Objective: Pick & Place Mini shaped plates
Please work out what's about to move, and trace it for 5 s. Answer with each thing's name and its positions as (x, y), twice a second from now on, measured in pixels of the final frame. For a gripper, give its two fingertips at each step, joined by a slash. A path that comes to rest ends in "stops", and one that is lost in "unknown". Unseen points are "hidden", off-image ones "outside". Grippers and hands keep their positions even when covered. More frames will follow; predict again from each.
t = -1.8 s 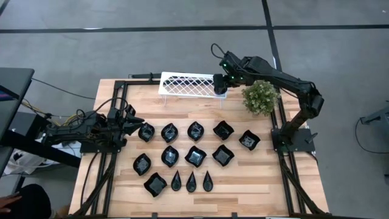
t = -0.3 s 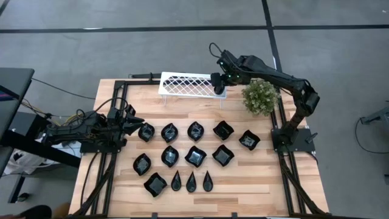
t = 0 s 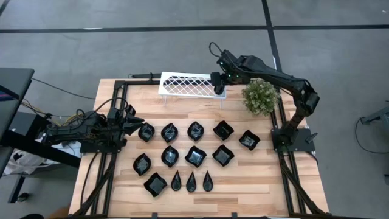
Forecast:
right gripper: (213, 85)/(216, 86) (213, 85)/(216, 86) (212, 86)/(216, 86) (212, 85)/(216, 86) (212, 85)/(216, 86) (212, 85)/(216, 86) (210, 84)/(215, 86) (208, 86)/(213, 90) (207, 94)/(211, 100) (207, 124)/(212, 131) (207, 155)/(214, 162)

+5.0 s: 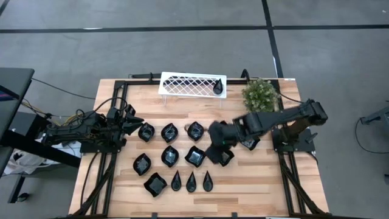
right gripper: (207, 155)/(214, 162) (204, 170)/(211, 177) (201, 186)/(207, 192) (201, 187)/(207, 192) stops

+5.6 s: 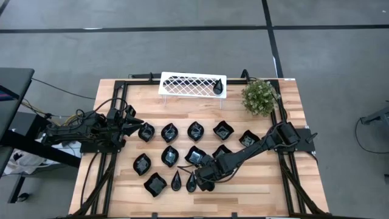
black teardrop plate: (209, 182) (210, 181) (208, 174) (201, 138) (212, 91) (220, 82) (219, 82) (219, 85) stops
right gripper: (202, 188)/(205, 189) (209, 187)/(212, 189) (212, 180)/(215, 182) (204, 140)/(207, 142) (214, 90)/(216, 92) (221, 75)/(224, 77) (217, 75)/(220, 77) (215, 78)/(218, 80) (215, 80)/(218, 81) stops

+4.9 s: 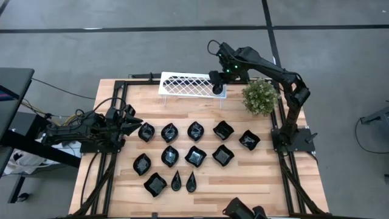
left gripper: (143, 121)/(142, 125) (143, 120)/(142, 124) (143, 120)/(141, 124) (142, 120)/(141, 124) (142, 121)/(140, 124) (141, 126)/(139, 129) (139, 133)/(137, 136) stops
right gripper: (213, 82)/(216, 83) (214, 82)/(218, 84) (214, 83)/(218, 87) (213, 89)/(218, 93) (212, 119)/(221, 126) (204, 163)/(215, 169) (201, 188)/(212, 194) (199, 189)/(209, 195) (195, 187)/(204, 193) (188, 184)/(196, 191) (186, 182)/(193, 190)

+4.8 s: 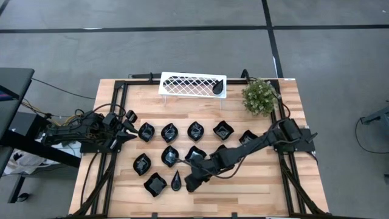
black teardrop plate: (191, 183) (191, 183) (191, 183) (191, 183) (191, 184) (189, 186) (186, 167) (192, 116) (209, 89) (219, 85) (219, 84)
right gripper: (185, 181)/(193, 189) (186, 183)/(193, 190) (187, 185)/(194, 191) (189, 187)/(194, 191) (190, 189)/(194, 191) (191, 190)/(194, 193) (190, 169)/(193, 171) (195, 116)/(198, 118) (211, 88)/(214, 90) (220, 82)/(222, 84) (220, 78)/(223, 80)

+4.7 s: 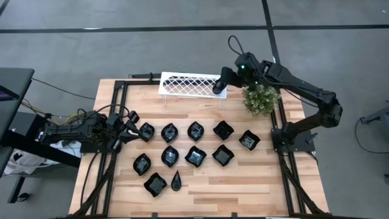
right gripper: (221, 80)/(224, 82) (219, 77)/(222, 78) (216, 79)/(219, 80) (216, 79)/(219, 81) (216, 80)/(219, 81) (216, 80)/(219, 81) (215, 80)/(219, 82) (214, 82)/(218, 84) (213, 83)/(218, 85) (212, 89)/(217, 94) (208, 99)/(215, 107)

